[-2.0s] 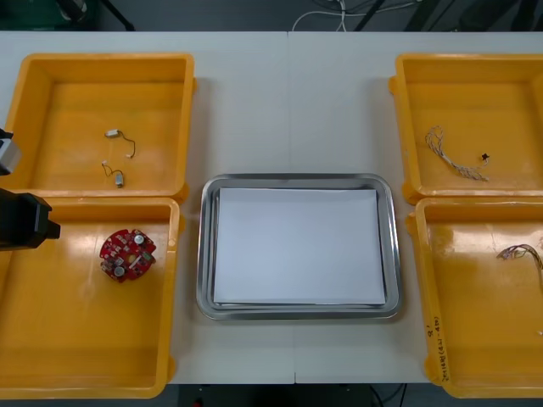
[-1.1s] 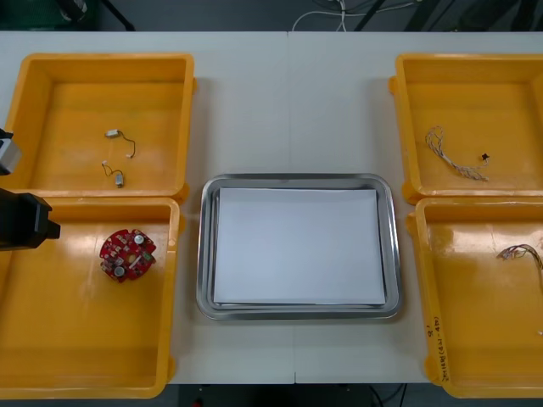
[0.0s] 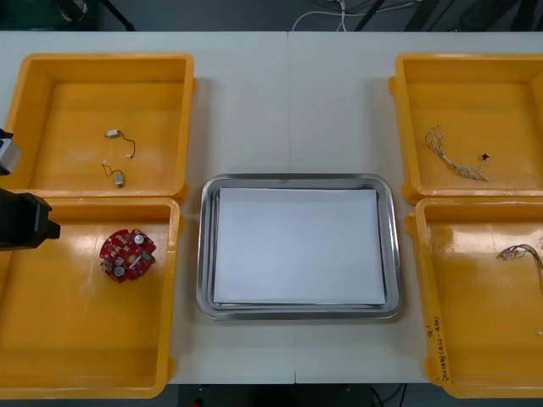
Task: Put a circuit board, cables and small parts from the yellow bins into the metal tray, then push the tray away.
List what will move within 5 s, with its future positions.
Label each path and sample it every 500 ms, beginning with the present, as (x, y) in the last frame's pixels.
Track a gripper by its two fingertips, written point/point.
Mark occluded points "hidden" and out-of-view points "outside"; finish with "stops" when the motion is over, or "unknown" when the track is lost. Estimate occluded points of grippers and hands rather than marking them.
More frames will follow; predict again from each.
robot's left gripper: (58, 233)/(25, 236) (58, 233)/(25, 236) (58, 233)/(25, 236) (58, 233)/(25, 236) (58, 233)/(25, 236) (58, 233)/(25, 236) (66, 243)/(34, 246) (71, 245)/(39, 250) (92, 247)/(61, 258) (107, 254)/(78, 271) (122, 247)/(95, 265)

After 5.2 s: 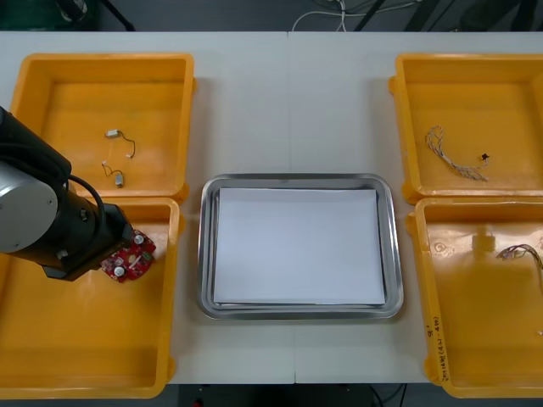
round red circuit board: (128, 255) (128, 255) (128, 255) (128, 255) (128, 255) (128, 255) (127, 256) (125, 258) (117, 256) (111, 237) (124, 223)
multicoloured wire harness: (533, 270) (533, 270) (533, 270) (533, 270) (533, 270) (533, 270) (533, 269) (534, 269) (535, 267) (538, 247) (540, 228)
robot's left gripper: (129, 244)/(102, 263) (136, 249)/(110, 267) (149, 245)/(125, 264) (155, 246)/(132, 265) (156, 248)/(134, 267) (157, 250)/(136, 267) (149, 258)/(146, 260) (147, 258)/(144, 260) (136, 258)/(133, 260) (133, 239)/(130, 241) (136, 230)/(133, 232)
robot's right gripper: outside (532, 259)/outside (532, 264)/outside (531, 268)/outside (527, 271)/outside (531, 270)/outside (526, 270)/outside (536, 271)/(541, 271) (538, 269)/(538, 269) outside outside

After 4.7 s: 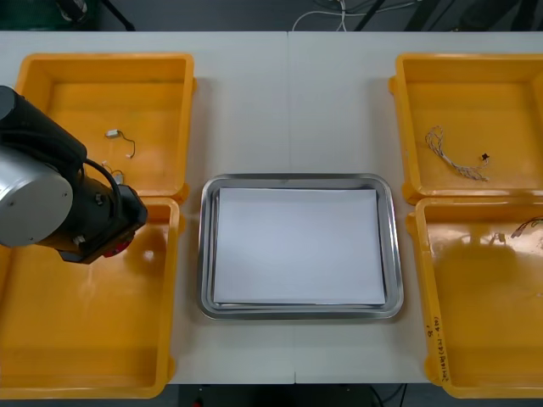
round red circuit board: (110, 227) (132, 220) (154, 213) hidden hidden hidden hidden hidden hidden hidden hidden
multicoloured wire harness: (540, 236) (540, 223) (540, 210) (536, 202) (528, 200) (512, 210) (489, 218) (467, 221) (459, 223) (451, 225) (441, 229)
robot's left gripper: (131, 233)/(128, 235) (140, 225)/(137, 226) (178, 229)/(174, 230) (201, 247)/(198, 247) (223, 266)/(220, 266) (241, 273)/(237, 274) (251, 282)/(248, 282) (256, 290)/(253, 290) (258, 288)/(254, 288) (267, 287)/(247, 289) (272, 287)/(244, 288)
robot's right gripper: outside outside outside outside (541, 195)/(541, 195) (526, 204)/(527, 204) (490, 207)/(491, 206) (452, 210)/(453, 209) (439, 214)/(439, 214) stops

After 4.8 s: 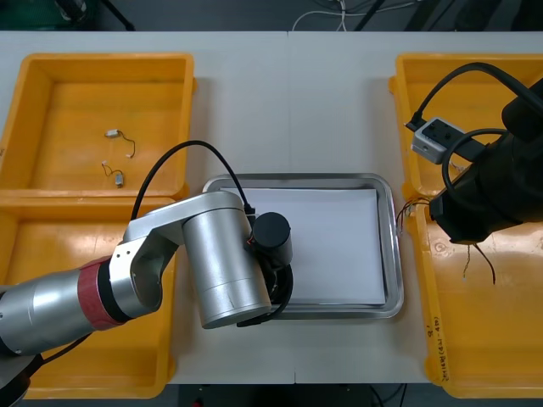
multicoloured wire harness: (446, 226) (434, 232) (406, 239) (361, 249) (344, 264) (343, 269) stops
robot's left gripper: (272, 287)/(244, 288) (263, 283)/(235, 285) (255, 250)/(224, 254) (226, 222)/(195, 228) (186, 191)/(153, 196) (148, 160)/(116, 163) (117, 142)/(86, 142) (105, 126)/(74, 128) (106, 116)/(76, 119) (102, 114)/(74, 116) (107, 124)/(80, 126)
robot's right gripper: (440, 214)/(440, 214) (431, 215)/(431, 215) (404, 230)/(404, 230) (345, 236)/(345, 236) (335, 257)/(335, 257) (329, 261)/(329, 261) (327, 264)/(333, 254) (327, 266)/(341, 243) (338, 240)/(355, 217) (372, 191)/(395, 171) (424, 145)/(453, 136)

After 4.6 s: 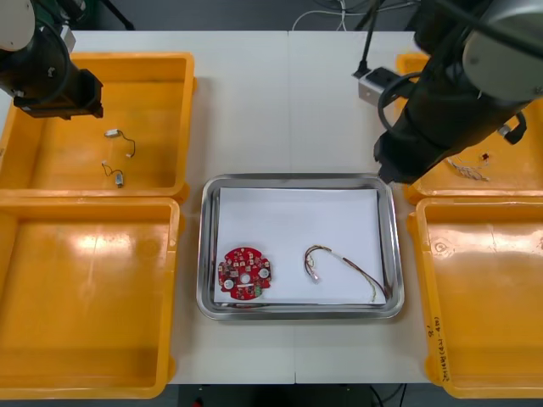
small silver part with wire lead: (120, 139) (120, 139) (120, 139) (120, 139) (120, 139) (120, 139) (120, 139) hidden hidden hidden (99, 132)
robot's left gripper: (99, 115)/(71, 116) (111, 126)/(84, 128) (121, 129)/(96, 131) (127, 130)/(102, 133) (127, 128)/(103, 132) (126, 132)/(102, 135) (126, 134)/(102, 137) (124, 132)/(105, 134) (116, 133)/(113, 133) (113, 140)/(110, 141) (112, 132)/(109, 132)
robot's right gripper: (383, 178)/(408, 161) (430, 140)/(459, 133) (461, 121)/(488, 116) (472, 122)/(498, 116) (483, 123)/(511, 121) (491, 123)/(518, 120) (467, 140)/(489, 132) (458, 142)/(474, 128) (450, 159)/(466, 145) (438, 165)/(453, 152) (437, 170)/(452, 157)

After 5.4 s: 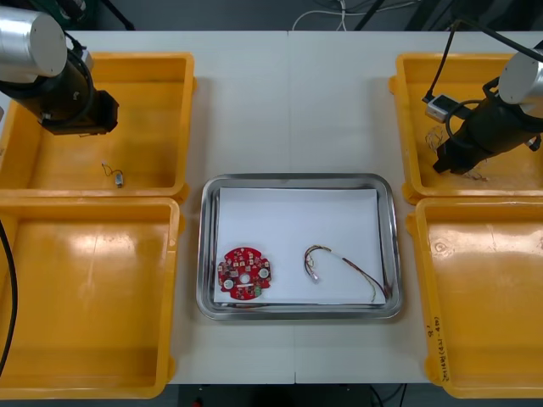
white twisted cable with black connector: (455, 157) (454, 157) (454, 157) (454, 156) (460, 148) (475, 135) (481, 120) (468, 116) (443, 129) (429, 140) (410, 147)
robot's left gripper: (102, 131)/(98, 131) (98, 124)/(95, 124) (102, 119)/(98, 119) (140, 111)/(136, 110) (171, 117)/(168, 116) (193, 144)/(189, 144) (212, 191)/(209, 191) (235, 205)/(235, 205) (241, 210)/(241, 210) (255, 211)/(228, 211) (249, 213)/(222, 212)
robot's right gripper: (436, 169)/(451, 156) (443, 162)/(444, 162) (441, 160)/(441, 159) (444, 163)/(444, 163) (454, 154)/(455, 154) (472, 139)/(472, 139) (482, 121)/(483, 121) (469, 113)/(470, 113) (439, 138)/(439, 137) (427, 148)/(427, 147) (409, 156)/(409, 155)

